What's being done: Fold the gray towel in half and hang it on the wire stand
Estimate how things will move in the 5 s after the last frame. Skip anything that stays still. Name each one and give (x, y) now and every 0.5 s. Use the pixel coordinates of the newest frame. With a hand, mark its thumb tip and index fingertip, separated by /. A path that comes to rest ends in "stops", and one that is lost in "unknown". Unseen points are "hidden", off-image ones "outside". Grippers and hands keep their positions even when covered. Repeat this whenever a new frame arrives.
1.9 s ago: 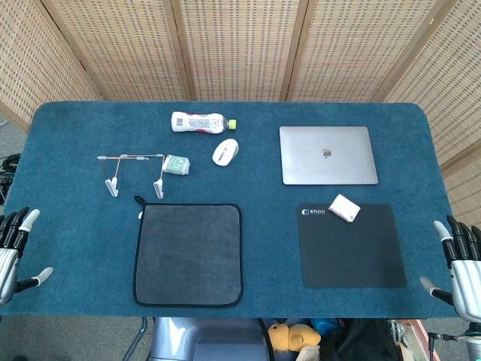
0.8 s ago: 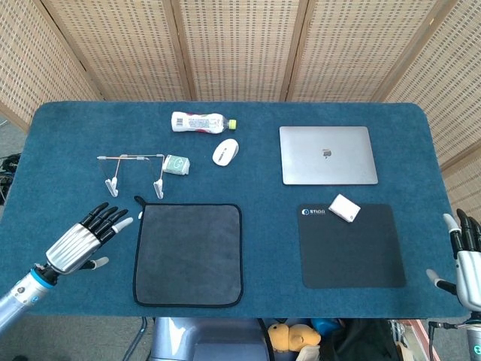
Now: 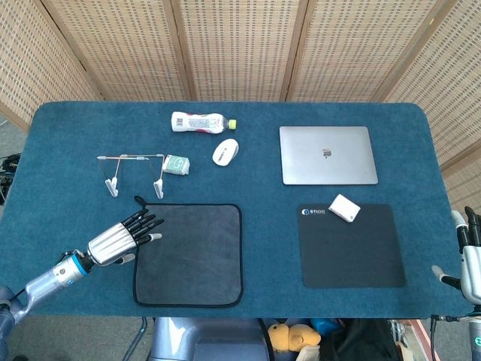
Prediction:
gray and blue towel: (189, 255) (189, 255) (189, 255) (189, 255) (189, 255) (190, 255) (193, 255) (203, 253) (210, 252) (214, 254) (215, 254)
left robot hand: (134, 256)/(161, 235) (132, 254)/(159, 234) (136, 254)/(162, 235) (140, 253)/(158, 241) (141, 253)/(149, 248) (143, 252)/(149, 248) (150, 247)/(155, 244) (180, 242)/(186, 239) (207, 241)/(211, 240) (223, 245)/(231, 243) (227, 246)/(253, 238)
right robot hand: (434, 267)/(453, 212) (436, 267)/(457, 211) (437, 266)/(458, 211) (436, 266)/(457, 211) (434, 267)/(455, 212) (434, 267)/(455, 212) (436, 267)/(458, 212) (440, 266)/(464, 211) (445, 265)/(471, 211) stops

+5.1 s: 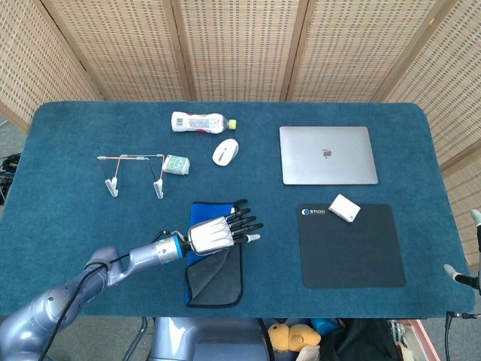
left robot hand: (228, 246)/(259, 237) (235, 245)/(271, 234) (225, 241)/(265, 224) (192, 259)/(225, 243) (180, 279)/(205, 266) (187, 277)/(208, 267) (197, 275)/(210, 269) (205, 275)/(210, 273) (221, 285)/(225, 284) (243, 302)/(249, 303) (251, 308)/(280, 315)
right robot hand: (446, 266)/(473, 211) (443, 267)/(468, 211) (442, 267)/(467, 212) (440, 268)/(463, 213) stops

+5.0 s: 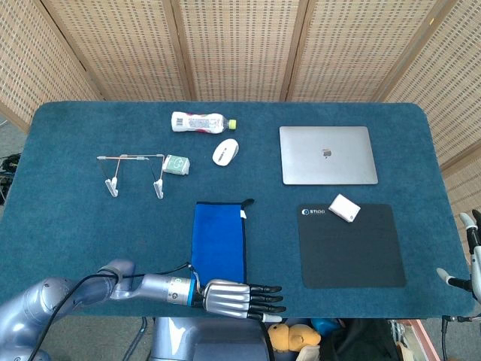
left robot hand: (252, 311)/(280, 319) (242, 267)/(282, 258) (220, 230)/(249, 206) (211, 213)/(230, 186) (208, 211)/(222, 186) (204, 213)/(214, 191) (202, 216)/(210, 199) (202, 217)/(207, 206) (203, 217)/(205, 210) (205, 217)/(207, 211) (206, 205)/(208, 199)
right robot hand: (438, 269)/(461, 214) (437, 271)/(459, 215) (435, 271)/(456, 216) stops

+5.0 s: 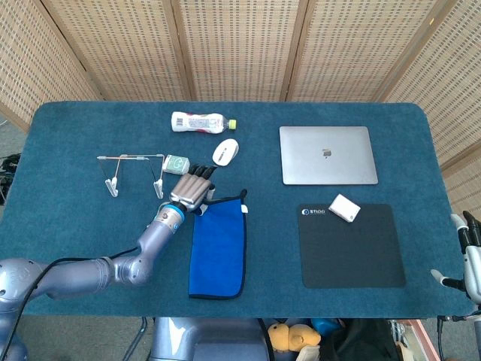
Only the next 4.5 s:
gray and blue towel: (218, 248) (211, 211) (192, 164) (165, 135) (134, 131) (122, 135) (118, 149) (115, 168) (116, 178) (122, 171)
left robot hand: (206, 205)/(208, 199) (195, 174)/(198, 168) (170, 138)/(173, 130) (140, 112)/(142, 104) (107, 115)/(110, 106) (91, 127)/(93, 119) (86, 150)/(89, 141) (81, 178)/(84, 170) (87, 199)/(90, 189) (94, 214)/(92, 168)
right robot hand: (432, 271)/(452, 215) (433, 272)/(453, 216) (430, 271)/(449, 216) (428, 272)/(444, 217) (426, 272)/(443, 217) (425, 273)/(442, 217) (423, 275)/(441, 218) (423, 277)/(439, 219) (424, 279)/(441, 221) (423, 281)/(441, 222)

